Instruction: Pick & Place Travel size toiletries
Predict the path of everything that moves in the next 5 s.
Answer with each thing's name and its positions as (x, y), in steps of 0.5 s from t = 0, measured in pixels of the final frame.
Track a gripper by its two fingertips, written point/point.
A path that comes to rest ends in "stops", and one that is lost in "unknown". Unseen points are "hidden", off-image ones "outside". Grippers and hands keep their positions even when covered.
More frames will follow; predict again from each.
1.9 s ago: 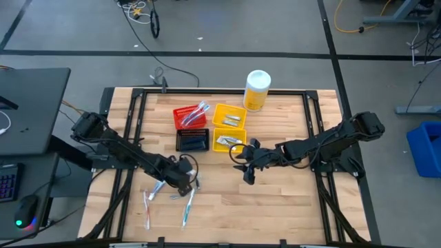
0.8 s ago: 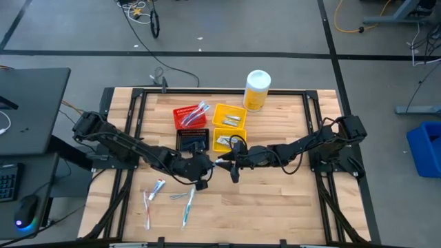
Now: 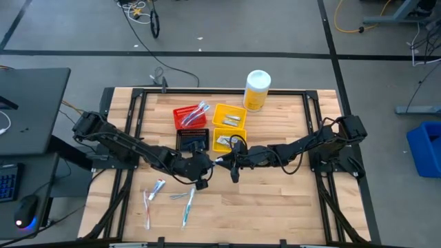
small white toothpaste tube: (216, 162) (216, 161) (220, 144) (223, 139) (224, 141) stops
robot's left gripper: (214, 162)/(214, 165) (213, 159)/(215, 165) (213, 155)/(215, 162) (213, 154)/(215, 162) (212, 154)/(215, 162) (202, 162)/(204, 169) (186, 187)/(186, 194) (178, 194)/(178, 201) (180, 195)/(180, 197) (199, 180)/(199, 182) (221, 165)/(222, 167)
robot's right gripper: (217, 162)/(218, 158) (218, 161)/(219, 157) (222, 145)/(223, 142) (230, 136)/(232, 134) (228, 139)/(232, 136) (228, 142)/(232, 134) (228, 151)/(230, 143) (227, 155)/(230, 145) (227, 155)/(230, 145) (226, 168)/(225, 158) (227, 170)/(226, 158)

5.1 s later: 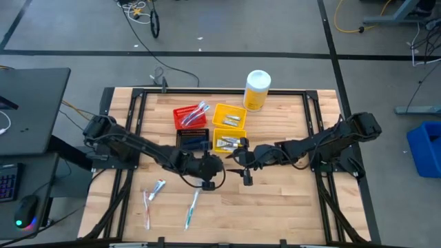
silver nail clipper: hidden (227, 165) (229, 163) (232, 161) (231, 145) (227, 120) (230, 120) stops
robot's left gripper: (222, 163)/(222, 166) (222, 162)/(222, 165) (222, 161)/(223, 163) (222, 159)/(223, 164) (222, 155)/(223, 163) (222, 155)/(223, 162) (222, 154)/(223, 161) (214, 162)/(214, 170) (201, 179)/(204, 185) (190, 196)/(194, 200) (190, 201)/(193, 205)
robot's right gripper: (227, 170)/(226, 158) (226, 165)/(226, 160) (226, 164)/(226, 162) (228, 164)/(228, 163) (235, 131)/(236, 130) (228, 122)/(229, 121) (230, 119)/(232, 116) (226, 121)/(229, 116) (223, 139)/(225, 132) (223, 144)/(225, 137) (222, 143)/(224, 137)

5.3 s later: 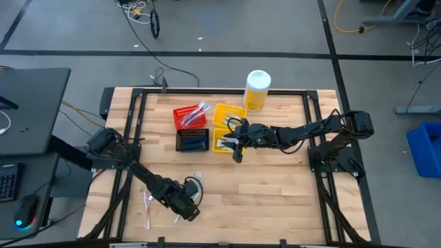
teal wrapped toothbrush: (187, 207) (188, 176) (194, 137) (197, 113) stops
robot's left gripper: (191, 202)/(192, 203) (187, 176)/(187, 176) (201, 133)/(201, 134) (201, 108)/(202, 109) (203, 108)/(203, 109) (200, 108)/(200, 109) (199, 107)/(200, 109) (197, 107)/(199, 112) (198, 110)/(200, 115) (193, 130)/(194, 136) (194, 161)/(194, 167)
robot's right gripper: (222, 143)/(224, 137) (222, 143)/(224, 137) (222, 143)/(224, 137) (222, 143)/(224, 137) (223, 143)/(224, 137) (223, 143)/(224, 137) (223, 143)/(224, 137) (223, 143)/(224, 138) (224, 145)/(226, 138) (224, 158)/(226, 148) (226, 170)/(227, 160)

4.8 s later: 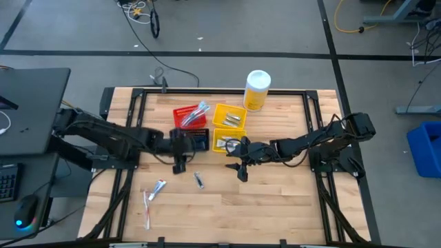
white and blue toothpaste tube: (157, 189) (157, 189) (157, 189) (157, 189) (157, 189) (157, 189) (157, 189) (157, 189) (165, 188) (189, 171) (220, 145)
robot's left gripper: (191, 150)/(192, 155) (194, 171)/(193, 177) (188, 179)/(187, 186) (174, 181)/(175, 186) (160, 181)/(163, 186) (156, 184)/(159, 188) (154, 183)/(159, 189) (152, 188)/(157, 195) (160, 188)/(162, 191) (186, 172)/(187, 174) (222, 145)/(222, 148)
robot's right gripper: (225, 165)/(227, 155) (229, 179)/(230, 169) (233, 187)/(233, 176) (233, 184)/(233, 174) (240, 183)/(243, 173) stops

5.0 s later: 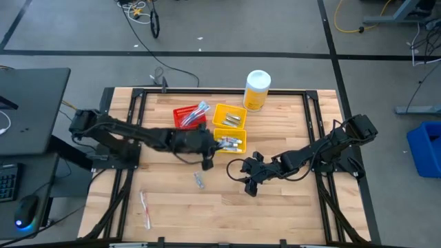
robot's left gripper: (222, 145)/(222, 148) (225, 141)/(226, 143) (224, 139)/(225, 144) (219, 139)/(220, 145) (200, 142)/(201, 148) (196, 172)/(195, 178) (203, 180)/(201, 187) (201, 176)/(196, 186) (202, 174)/(197, 183) (202, 175)/(197, 184) (200, 179)/(197, 184)
robot's right gripper: (239, 180)/(241, 172) (239, 180)/(241, 172) (238, 180)/(240, 172) (238, 180)/(240, 172) (223, 181)/(225, 171) (221, 179)/(223, 170) (223, 179)/(225, 171) stops

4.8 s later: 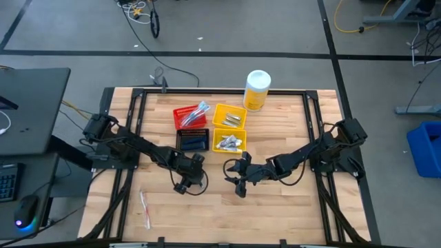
silver nail clipper: (199, 181) (207, 180) (223, 176) (225, 174) (225, 174) (226, 175) (232, 146) (233, 115) stops
robot's left gripper: (200, 177)/(195, 184) (205, 179)/(204, 181) (221, 174)/(221, 176) (222, 172)/(222, 175) (223, 172)/(222, 175) (223, 169)/(222, 176) (223, 161)/(223, 169) (223, 162)/(223, 170) (207, 158)/(208, 165) (167, 177)/(172, 181) (152, 194)/(158, 197)
robot's right gripper: (225, 179)/(227, 171) (226, 180)/(227, 170) (226, 180)/(227, 169) (225, 177)/(225, 170) (225, 175)/(225, 172) (226, 177)/(226, 175) (232, 142)/(234, 140) (235, 118)/(237, 116) (234, 120)/(236, 118) (233, 121)/(237, 116) (229, 125)/(233, 118)

